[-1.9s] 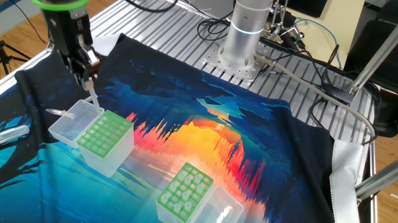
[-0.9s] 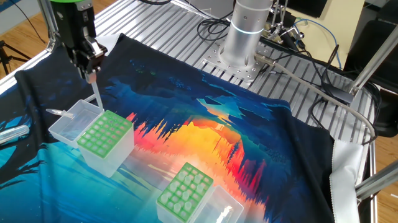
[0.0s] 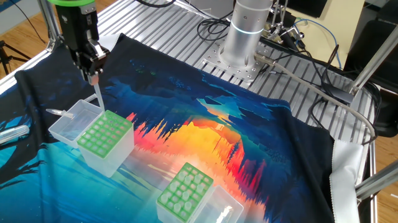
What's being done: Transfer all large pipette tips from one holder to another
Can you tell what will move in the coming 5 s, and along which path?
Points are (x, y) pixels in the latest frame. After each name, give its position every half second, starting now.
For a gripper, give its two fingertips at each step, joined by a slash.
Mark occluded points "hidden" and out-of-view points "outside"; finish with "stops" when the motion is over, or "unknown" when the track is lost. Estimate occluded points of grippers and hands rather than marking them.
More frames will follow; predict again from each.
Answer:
large clear pipette tip: (98, 95) (99, 97) (99, 100) (102, 108) (105, 116) (108, 124) stops
robot gripper: (93, 82)/(95, 79) (94, 84)/(96, 82) (94, 87)/(96, 84) (95, 89)/(97, 86) (96, 91)/(99, 87) (96, 93)/(100, 89) (111, 95)/(115, 90) (123, 102)/(127, 97) (134, 113)/(138, 108) (146, 125)/(149, 119) (148, 128)/(151, 122)

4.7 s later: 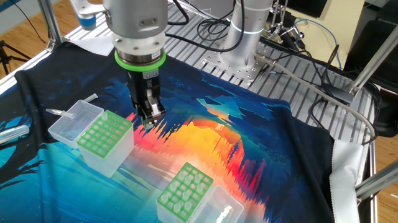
robot gripper: (148, 127)/(151, 121) (148, 128)/(152, 122) (148, 129)/(152, 123) (153, 140)/(156, 134) (160, 162)/(162, 155) (163, 185)/(164, 178) (165, 204)/(166, 196) stops

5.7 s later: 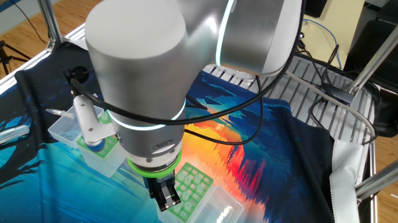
large clear pipette tip: hidden hidden hidden hidden hidden hidden (161, 192) (161, 188) (159, 183) (154, 178) (150, 172)
robot gripper: (166, 208)/(167, 200) (168, 206)/(168, 199) (170, 205)/(169, 198) (170, 203)/(170, 199) (170, 202)/(170, 198) (169, 199)/(169, 196) (166, 190)/(166, 187) (164, 180)/(164, 177) (161, 174)/(162, 171) (156, 167)/(157, 164) (151, 159)/(152, 156)

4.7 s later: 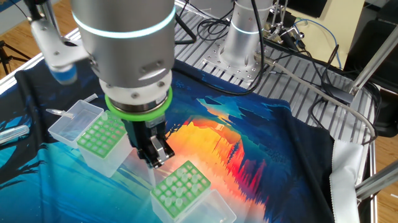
large clear pipette tip: (152, 175) (149, 169) (140, 159) (119, 133) (116, 129) (115, 130) (114, 130) (113, 133) (111, 128) (109, 117) (109, 107)
robot gripper: (154, 164)/(154, 160) (150, 156)/(150, 153) (142, 148)/(144, 145) (120, 123)/(121, 120) (116, 118)/(118, 115) (116, 118)/(117, 115) (115, 118)/(117, 115) (113, 120)/(115, 116) (111, 114)/(113, 111) (109, 103)/(111, 100) (109, 92)/(111, 89)

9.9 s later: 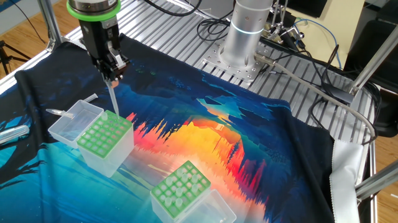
large clear pipette tip: (114, 100) (114, 102) (114, 104) (114, 102) (115, 102) (115, 105) (115, 111) (120, 124) (121, 127) stops
robot gripper: (111, 84)/(114, 82) (111, 87)/(114, 85) (112, 89)/(114, 87) (111, 87)/(114, 85) (113, 86)/(116, 84) (113, 90)/(116, 88) (114, 99)/(116, 97) (115, 104)/(118, 99) (124, 114)/(126, 109) (133, 126)/(136, 121) (142, 139)/(145, 134)

